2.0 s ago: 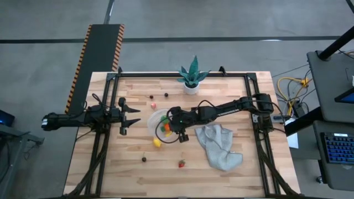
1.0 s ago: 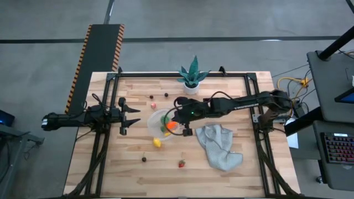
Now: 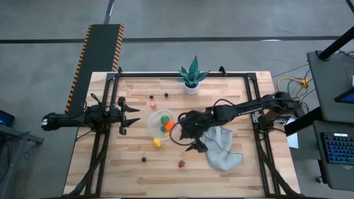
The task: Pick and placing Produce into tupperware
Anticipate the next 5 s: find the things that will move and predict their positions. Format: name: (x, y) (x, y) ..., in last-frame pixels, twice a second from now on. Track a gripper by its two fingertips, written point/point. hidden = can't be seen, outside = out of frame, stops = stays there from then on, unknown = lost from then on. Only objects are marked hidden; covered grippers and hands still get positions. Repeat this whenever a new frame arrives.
red strawberry: (181, 164) (181, 164) (181, 164) (181, 164) (180, 164) (180, 164) (180, 164) (180, 164) (181, 165) (178, 158) (174, 147)
robot's right gripper: (186, 151)/(181, 140) (187, 158)/(183, 150) (184, 161)/(181, 153) (185, 162)/(182, 154) (184, 166)/(181, 158) (183, 165)/(181, 158) (183, 165)/(181, 158) (184, 163)/(182, 159) (183, 162)/(183, 160) (183, 161)/(183, 161) (179, 158)/(179, 158)

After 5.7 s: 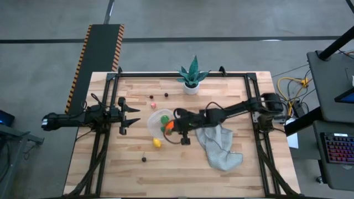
robot's left gripper: (140, 111)/(140, 118) (140, 111)/(140, 118) (140, 111)/(140, 118) (140, 111)/(140, 118) (140, 111)/(140, 118) (139, 110)/(139, 117) (139, 110)/(139, 117) (139, 110)/(139, 117) (137, 101)/(140, 107) (141, 101)/(144, 109) (145, 110)/(145, 120)
robot's right gripper: (172, 130)/(172, 130) (172, 126)/(172, 126) (170, 128)/(170, 128) (170, 128)/(170, 128) (170, 129)/(170, 125) (189, 119)/(188, 114) (211, 119)/(210, 115) (223, 116)/(223, 112) (224, 108)/(225, 105) stops

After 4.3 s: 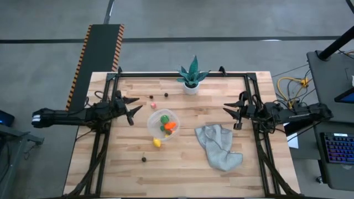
robot's left gripper: (140, 100)/(143, 106) (146, 112)/(145, 122) (143, 99)/(146, 108) (147, 92)/(148, 101) (152, 93)/(154, 101) (152, 92)/(153, 99) (152, 92)/(153, 99) (153, 94)/(154, 98) (152, 96)/(153, 99) (153, 97)/(153, 97) (154, 95)/(154, 95)

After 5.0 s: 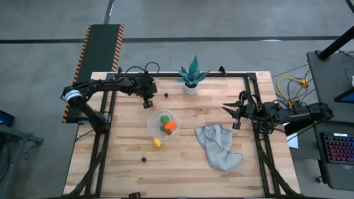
robot's left gripper: (154, 95)/(154, 95) (158, 99)/(158, 99) (157, 114)/(157, 114) (159, 124)/(159, 124) (159, 125)/(159, 127) (159, 122)/(159, 128) (158, 106)/(158, 112) (154, 95)/(155, 100) (152, 98)/(155, 105) (152, 100)/(156, 106) (153, 101)/(157, 107)

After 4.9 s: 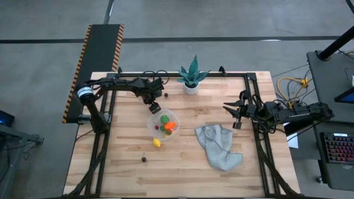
robot's left gripper: (153, 101)/(156, 107) (153, 102)/(156, 108) (155, 104)/(155, 105) (151, 100)/(152, 101) (155, 106)/(155, 108) (157, 121)/(157, 122) (156, 122)/(156, 126) (156, 119)/(156, 123) (158, 103)/(159, 107) (162, 81)/(163, 88) (165, 81)/(165, 89)

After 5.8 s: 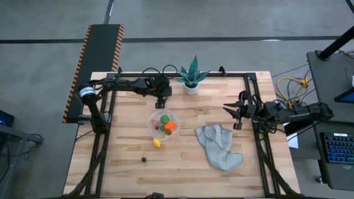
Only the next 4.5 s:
robot's left gripper: (168, 90)/(168, 98) (168, 91)/(168, 98) (168, 91)/(168, 98) (169, 92)/(168, 99) (168, 94)/(168, 97) (168, 94)/(168, 96) (167, 92)/(167, 94) (166, 90)/(166, 91) (164, 89)/(164, 89) (161, 90)/(161, 90)

